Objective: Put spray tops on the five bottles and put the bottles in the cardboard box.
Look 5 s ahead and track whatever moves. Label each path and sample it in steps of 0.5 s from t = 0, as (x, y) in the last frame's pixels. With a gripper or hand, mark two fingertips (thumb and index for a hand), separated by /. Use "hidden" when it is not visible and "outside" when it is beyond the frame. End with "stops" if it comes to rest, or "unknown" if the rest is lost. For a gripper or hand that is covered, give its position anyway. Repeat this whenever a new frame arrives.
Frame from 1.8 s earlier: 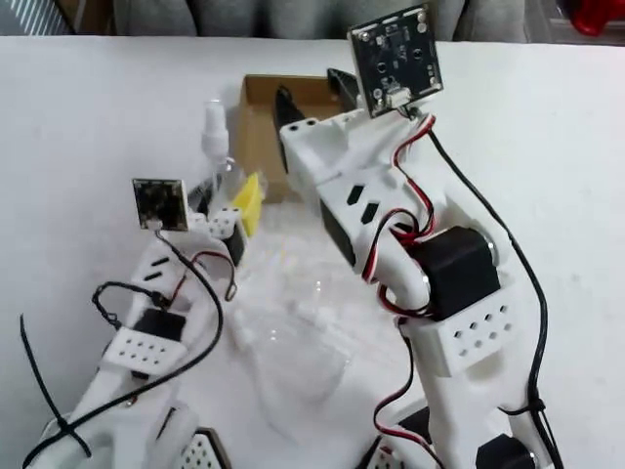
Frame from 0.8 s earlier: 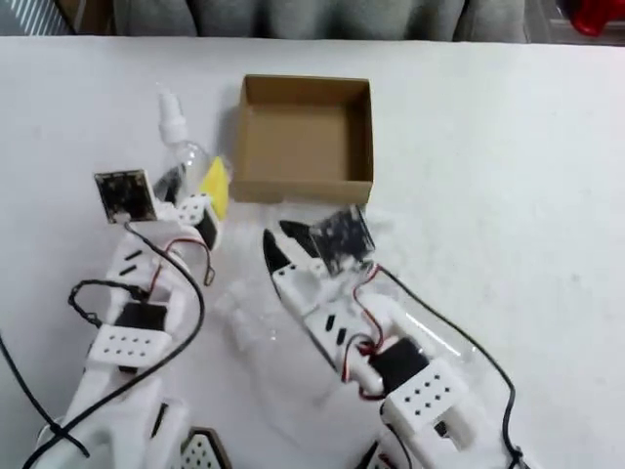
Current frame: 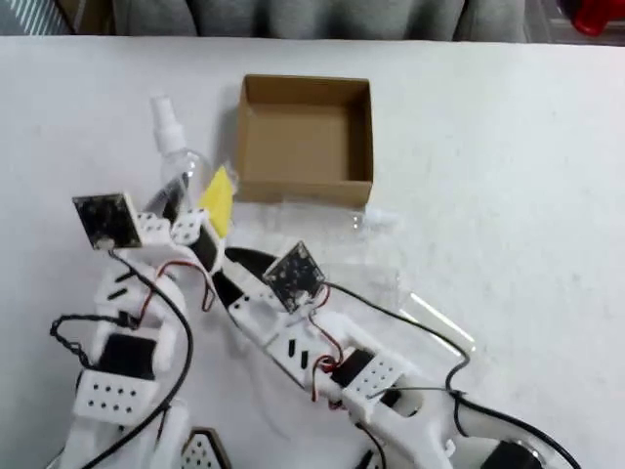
clear bottle with spray top: (181, 167) (196, 176) (198, 179) (200, 183) (202, 188) (201, 193) (198, 215) (205, 223) (206, 222) (199, 194) (209, 140)
left gripper: (186, 173)/(224, 165) (196, 180)/(236, 177) (198, 180)/(238, 176) (200, 184)/(240, 181) (201, 192)/(241, 190) (199, 196)/(240, 194) (193, 212)/(240, 209) (193, 216)/(245, 212) (192, 212)/(247, 207) (189, 190)/(243, 184) (201, 143)/(252, 137)
right gripper: (208, 262)/(224, 250) (211, 267)/(226, 252) (204, 281)/(216, 262) (203, 285)/(215, 266) (209, 278)/(223, 261) (210, 280)/(223, 262) (208, 287)/(221, 272) (213, 284)/(226, 267) (217, 275)/(230, 261) (302, 221)/(314, 216) (363, 184)/(374, 183)

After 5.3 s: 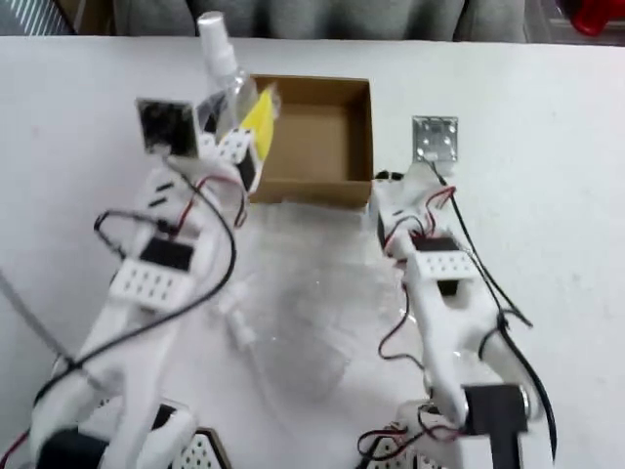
clear bottle with spray top: (228, 84) (223, 78) (223, 77) (223, 77) (225, 74) (230, 69) (235, 64) (237, 68) (233, 68) (234, 73) (239, 79)
cardboard box: (305, 140) (305, 140) (302, 144) (300, 148) (299, 153) (300, 161) (301, 168) (298, 171) (289, 174) stops
clear plastic bottle: (322, 221) (322, 221) (320, 228) (318, 234) (316, 241) (312, 249) (308, 257) stops
clear plastic bottle: (355, 289) (355, 289) (355, 289) (355, 289) (354, 292) (352, 298) (350, 304) stops
clear plastic bottle: (304, 358) (304, 358) (304, 358) (304, 358) (301, 361) (296, 369) (290, 377) stops
white spray top with tube: (369, 220) (369, 220) (368, 227) (366, 234) (364, 242) (361, 253) (359, 263) stops
white spray top with tube: (237, 291) (237, 291) (237, 291) (237, 291) (234, 294) (227, 300) (219, 306) (216, 309) stops
white spray top with tube: (247, 346) (247, 346) (247, 346) (247, 346) (245, 347) (241, 351) (236, 355) stops
white spray top with tube: (322, 322) (322, 322) (322, 322) (322, 322) (321, 326) (318, 337) (315, 347) stops
left gripper: (223, 92)/(270, 87) (216, 93)/(254, 89) (216, 92)/(254, 87) (216, 91)/(255, 86) (218, 88)/(257, 82) (224, 80)/(262, 75) (229, 72)/(267, 68) (231, 76)/(269, 72) (226, 77)/(264, 72) (227, 83)/(264, 78) (232, 88)/(268, 84)
right gripper: (378, 176)/(390, 173) (368, 191)/(385, 187) (361, 197)/(379, 193) (355, 203)/(373, 199) (349, 209)/(369, 205) (346, 215)/(365, 213) (342, 221)/(361, 220) (338, 222)/(357, 221) (332, 221)/(351, 219) (335, 222)/(354, 219) (339, 223)/(356, 219)

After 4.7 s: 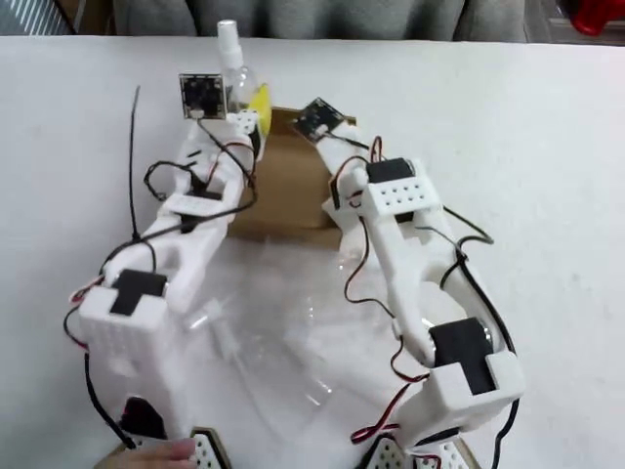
clear bottle with spray top: (236, 76) (241, 80) (242, 85) (243, 89) (244, 92) (245, 94) (250, 103) (250, 109) (248, 113) (246, 117) (246, 120)
left gripper: (229, 87)/(266, 83) (233, 88)/(270, 84) (234, 96)/(270, 93) (235, 100)/(270, 98) (236, 105)/(271, 103) (237, 106)/(272, 104) (239, 109)/(279, 107) (236, 110)/(282, 110) (232, 112)/(282, 111) (227, 113)/(282, 112) (213, 134)/(273, 134)
human hand: (191, 466)/(193, 446) (198, 462)/(195, 441) (186, 467)/(202, 455) (185, 467)/(202, 460) (184, 467)/(201, 464) outside outside outside outside outside outside

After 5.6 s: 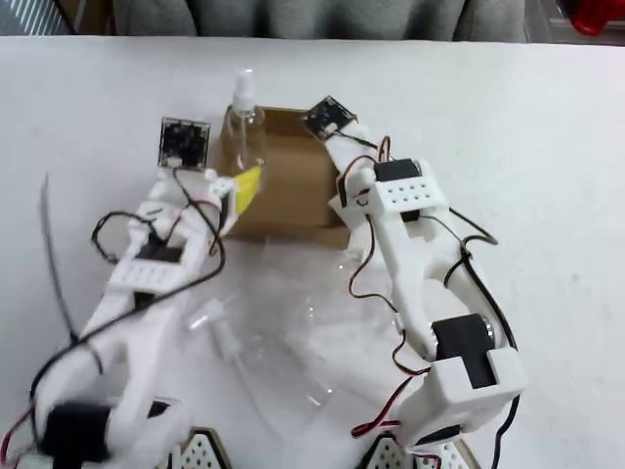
clear plastic bottle: (306, 259) (306, 259) (306, 259) (306, 259) (306, 259) (306, 259) (306, 259) (306, 259) (298, 259) (286, 269) (274, 281)
left gripper: (193, 164)/(260, 167) (172, 221)/(247, 228) (180, 233)/(248, 238) (175, 234)/(212, 237) (196, 248)/(210, 255) (233, 271)/(229, 286) (289, 265)/(286, 283) (334, 259)/(331, 277) (326, 256)/(323, 274) (306, 256)/(302, 273) (288, 255)/(283, 273)
right gripper: (343, 221)/(363, 217) (343, 222)/(364, 218) (349, 217)/(372, 212) (413, 262)/(433, 264) (449, 293)/(465, 298) (465, 314)/(480, 320) (469, 319)/(482, 324) stops

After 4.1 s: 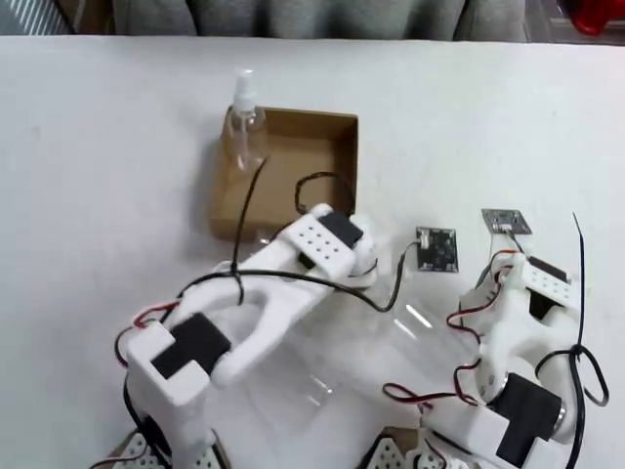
clear plastic bottle: (296, 259) (284, 271) (272, 283) (260, 295) (250, 306) (251, 304) (251, 301) (248, 299) (250, 288) (245, 290) (234, 300)
left gripper: (320, 256)/(317, 274) (302, 256)/(298, 273) (284, 255)/(279, 273) (266, 255)/(260, 273) (270, 256)/(263, 294) (277, 244)/(274, 306) (277, 241)/(276, 306) (267, 247)/(267, 311) (266, 251)/(263, 302) (260, 263)/(255, 311) (250, 270)/(245, 317)

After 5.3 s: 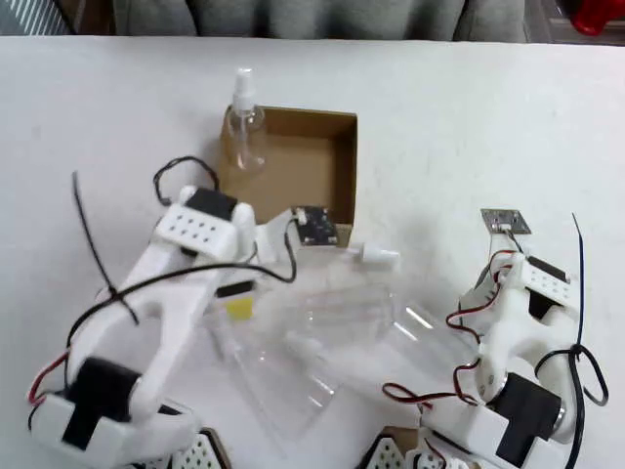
clear plastic bottle: (227, 306) (197, 298) (167, 290) (144, 283) (144, 283) (145, 283) (146, 285) (148, 286) stops
white spray top with tube: (365, 255) (365, 255) (365, 255) (365, 255) (365, 255) (355, 256) (352, 270) (350, 273) stops
white spray top with tube: (210, 315) (200, 299) (190, 283) (182, 271) stops
left gripper: (244, 274)/(239, 319) (201, 267)/(213, 296) (157, 260)/(187, 274) (122, 255)/(166, 256) (123, 255)/(167, 256) (125, 255)/(169, 256) (127, 257)/(171, 258) (130, 257)/(174, 259) stops
right gripper: (469, 319)/(482, 324) (448, 287)/(464, 291) (427, 256)/(445, 258) (401, 230)/(421, 232) (381, 233)/(398, 234) (363, 238)/(381, 240) (393, 245)/(409, 246) (384, 253)/(400, 253) (366, 263)/(382, 259) (349, 272)/(364, 266) (353, 278)/(367, 272)

